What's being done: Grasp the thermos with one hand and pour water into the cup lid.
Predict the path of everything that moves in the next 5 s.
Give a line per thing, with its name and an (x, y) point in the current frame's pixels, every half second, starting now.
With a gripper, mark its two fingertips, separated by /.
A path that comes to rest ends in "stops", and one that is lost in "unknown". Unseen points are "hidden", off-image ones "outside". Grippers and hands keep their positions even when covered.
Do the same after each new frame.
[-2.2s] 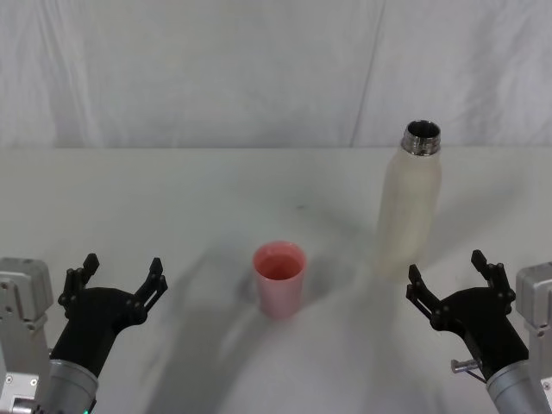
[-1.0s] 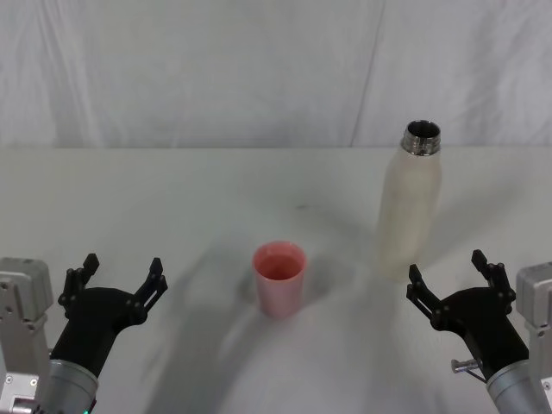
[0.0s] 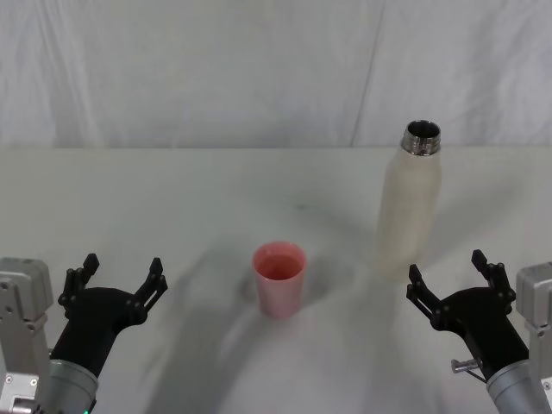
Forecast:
robot's right gripper: (413, 263)/(473, 252) (413, 263)/(473, 252) (413, 263)/(473, 252) (412, 259)/(469, 248) (412, 239)/(466, 230) (403, 231)/(455, 221) (395, 230)/(446, 220) (385, 224)/(434, 213) (380, 223)/(429, 212) stops

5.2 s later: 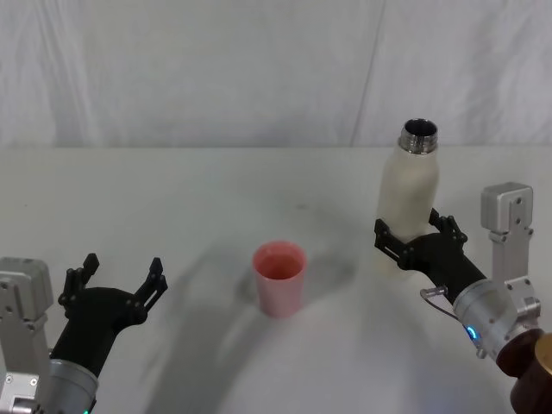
cream thermos bottle: (407, 203) (407, 203) (408, 201) (411, 193) (418, 179) (415, 177) (383, 198) (365, 215) (369, 222) (374, 215) (379, 206)
robot's right gripper: (377, 218)/(425, 209) (375, 215)/(423, 206) (377, 215)/(422, 207) (377, 212)/(424, 202) (391, 196)/(441, 178) (397, 196)/(449, 164) (376, 217)/(421, 175) (357, 236)/(390, 191) (365, 238)/(393, 194) (372, 230)/(397, 187) (377, 222)/(401, 179)

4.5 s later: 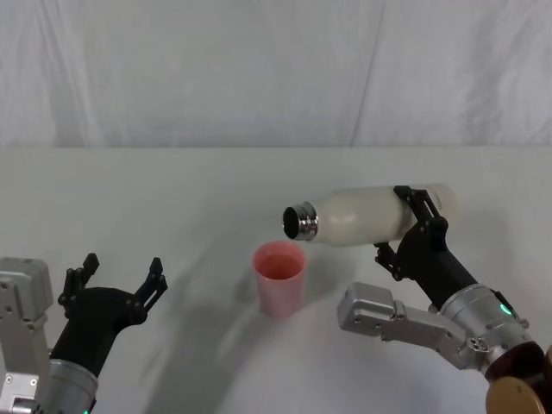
cream thermos bottle: (374, 215) (379, 206) (379, 208) (377, 209) (376, 208) (377, 205) stops
robot's right gripper: (372, 230)/(397, 187) (377, 222)/(401, 179) (379, 223)/(401, 180) (377, 226)/(397, 183) (375, 224)/(394, 181) (376, 220)/(395, 177) (378, 220)/(395, 177) (378, 219)/(394, 176) stops

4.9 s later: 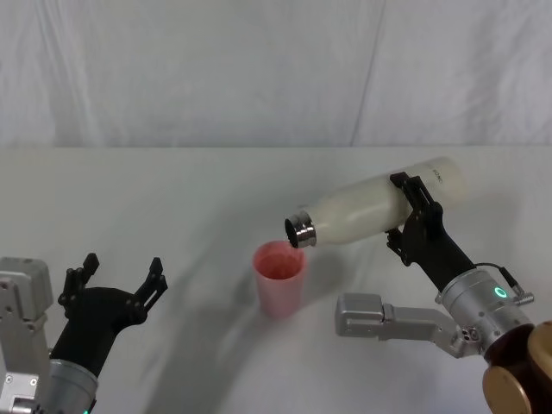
cream thermos bottle: (379, 203) (379, 201) (379, 199) (377, 197) (376, 197) (377, 199) (377, 200) (375, 201) (372, 201) (369, 201) (387, 188)
robot's right gripper: (380, 217)/(393, 175) (381, 214)/(394, 172) (381, 214)/(394, 172) (380, 212)/(393, 170) (379, 211)/(391, 169) (380, 214)/(392, 172) (379, 215)/(391, 173) (379, 216)/(391, 174) (378, 217)/(391, 175) (367, 222)/(389, 177) (367, 213)/(409, 171)

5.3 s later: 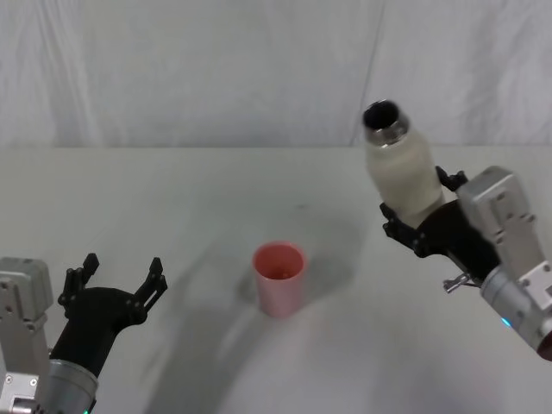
cream thermos bottle: (405, 176) (431, 183) (428, 192) (426, 202) (425, 200) (417, 203) (413, 206) (410, 209) stops
robot's right gripper: (383, 202)/(433, 170) (400, 203)/(451, 185) (394, 222)/(444, 210) (394, 222)/(442, 211) (396, 211)/(444, 201) (387, 216)/(434, 206) (382, 218)/(429, 208) (380, 222)/(427, 212) stops

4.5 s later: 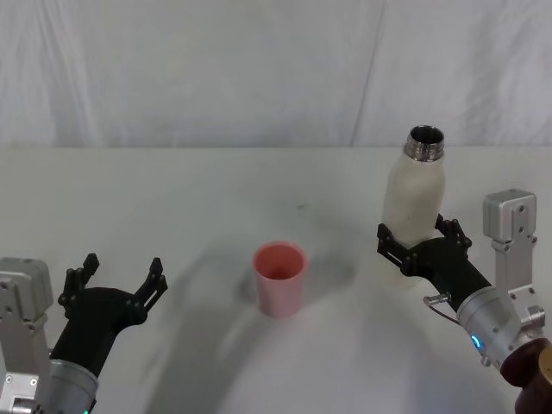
robot's right gripper: (380, 223)/(429, 212) (380, 223)/(430, 212) (381, 223)/(431, 211) (383, 221)/(433, 210) (389, 220)/(440, 209) (402, 227)/(454, 217) (410, 234)/(466, 225) (402, 246)/(460, 237) (390, 252)/(448, 239) (378, 259)/(434, 242) (376, 262)/(430, 245)

